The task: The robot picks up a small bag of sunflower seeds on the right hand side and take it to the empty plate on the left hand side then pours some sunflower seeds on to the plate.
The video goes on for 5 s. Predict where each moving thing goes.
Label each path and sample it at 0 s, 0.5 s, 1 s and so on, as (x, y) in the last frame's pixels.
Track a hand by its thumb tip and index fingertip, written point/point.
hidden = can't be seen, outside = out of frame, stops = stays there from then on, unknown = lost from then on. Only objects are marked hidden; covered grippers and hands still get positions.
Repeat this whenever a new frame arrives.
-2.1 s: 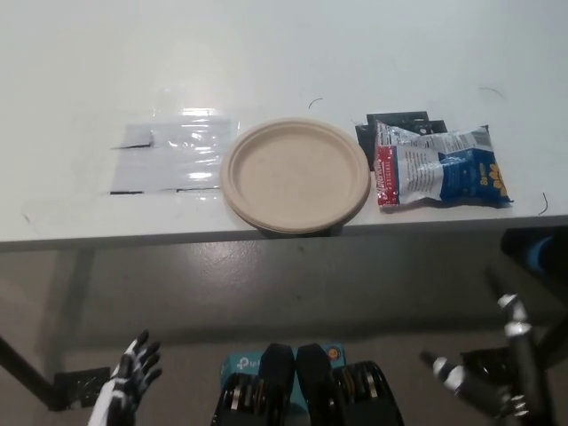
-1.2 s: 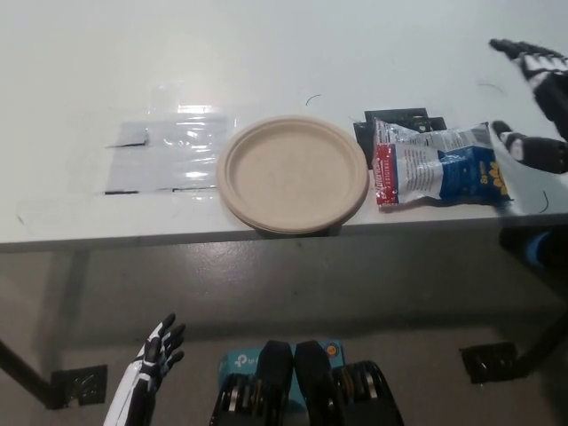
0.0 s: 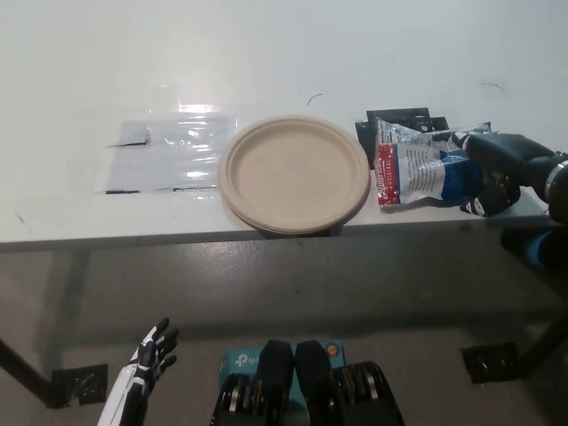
sunflower seed bag: (440, 166) (440, 166) (440, 166) (440, 166) (440, 166) (442, 165) (442, 164) (445, 153) (453, 128) (447, 113) (425, 114)
left robot hand: (151, 343)/(167, 319) (152, 348)/(167, 324) (152, 350)/(166, 325) (152, 350)/(165, 324) (150, 349)/(164, 323) (150, 348)/(164, 322) (148, 347)/(162, 321) (144, 345)/(160, 319) (141, 343)/(157, 317) (137, 341)/(151, 314) (133, 338)/(145, 311)
right robot hand: (462, 208)/(432, 137) (460, 194)/(431, 123) (456, 194)/(426, 125) (454, 199)/(421, 129) (455, 202)/(429, 134) (457, 196)/(440, 140) (456, 192)/(443, 141) (458, 180)/(445, 134) (453, 150)/(455, 114) (433, 130)/(451, 103) (409, 128)/(431, 103)

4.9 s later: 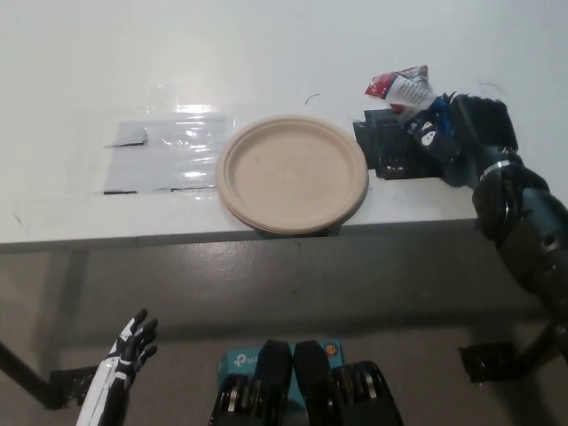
sunflower seed bag: (429, 112) (399, 125) (362, 137) (372, 142) (375, 143) (376, 147) (382, 147) (381, 137) (371, 131) (356, 136) (350, 124)
left robot hand: (132, 338)/(145, 311) (136, 336)/(144, 311) (138, 335)/(146, 309) (138, 329)/(146, 301) (142, 327)/(150, 299) (144, 327)/(154, 299) (143, 323)/(159, 294) (147, 319)/(165, 291) (151, 319)/(170, 290) (154, 319)/(173, 289) (152, 326)/(171, 295)
right robot hand: (412, 127)/(435, 102) (392, 139)/(404, 113) (367, 154)/(360, 130) (375, 158)/(368, 136) (381, 157)/(369, 135) (383, 159)/(369, 142) (387, 155)/(373, 142) (386, 141)/(373, 127) (377, 129)/(365, 113) (360, 133)/(348, 121) (359, 123)/(347, 110)

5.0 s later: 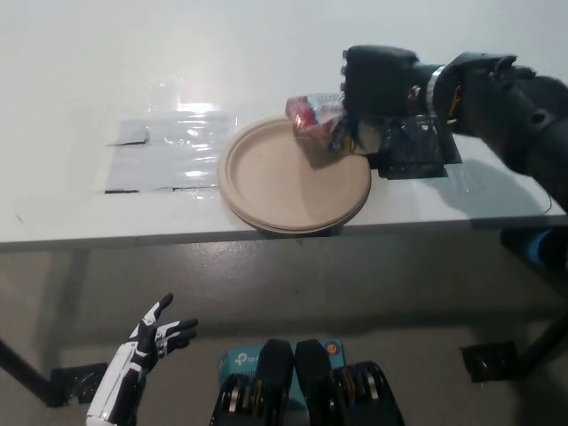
sunflower seed bag: (350, 124) (297, 170) (324, 158) (370, 138) (370, 138) (373, 140) (351, 136) stops
left robot hand: (152, 326)/(171, 295) (154, 321)/(173, 288) (156, 321)/(173, 286) (159, 331)/(171, 297) (158, 340)/(168, 307) (158, 347)/(165, 314) (160, 350)/(165, 317) (160, 348)/(166, 318) (145, 337)/(168, 312) (144, 311)/(169, 285) (138, 300)/(163, 272)
right robot hand: (359, 123)/(347, 110) (289, 201)/(274, 210) (320, 198)/(313, 181) (372, 165)/(377, 141) (372, 166)/(375, 142) (383, 169)/(384, 143) (389, 180)/(381, 144) (391, 202)/(391, 122) (417, 209)/(443, 109) (417, 364)/(458, 255) (413, 400)/(456, 309)

